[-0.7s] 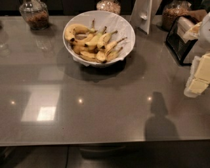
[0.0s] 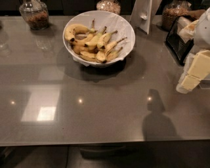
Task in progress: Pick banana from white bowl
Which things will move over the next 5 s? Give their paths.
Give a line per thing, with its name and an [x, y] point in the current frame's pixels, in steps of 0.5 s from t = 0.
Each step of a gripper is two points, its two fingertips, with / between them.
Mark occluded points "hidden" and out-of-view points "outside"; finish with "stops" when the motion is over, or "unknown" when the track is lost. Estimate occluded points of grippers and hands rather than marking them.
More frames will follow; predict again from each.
robot gripper: [181, 90]/[179, 33] [157, 75]/[164, 26] [133, 60]/[146, 21] [117, 50]/[133, 20] [116, 51]/[133, 20] [109, 53]/[128, 23] [103, 51]/[122, 26] [98, 48]/[115, 29] [93, 49]/[109, 33] [93, 50]/[108, 34] [94, 49]/[108, 35]

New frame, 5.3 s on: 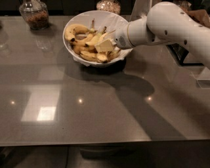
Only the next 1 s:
robot gripper: [96, 47]/[108, 36] [99, 45]/[107, 37] [100, 41]/[107, 34]

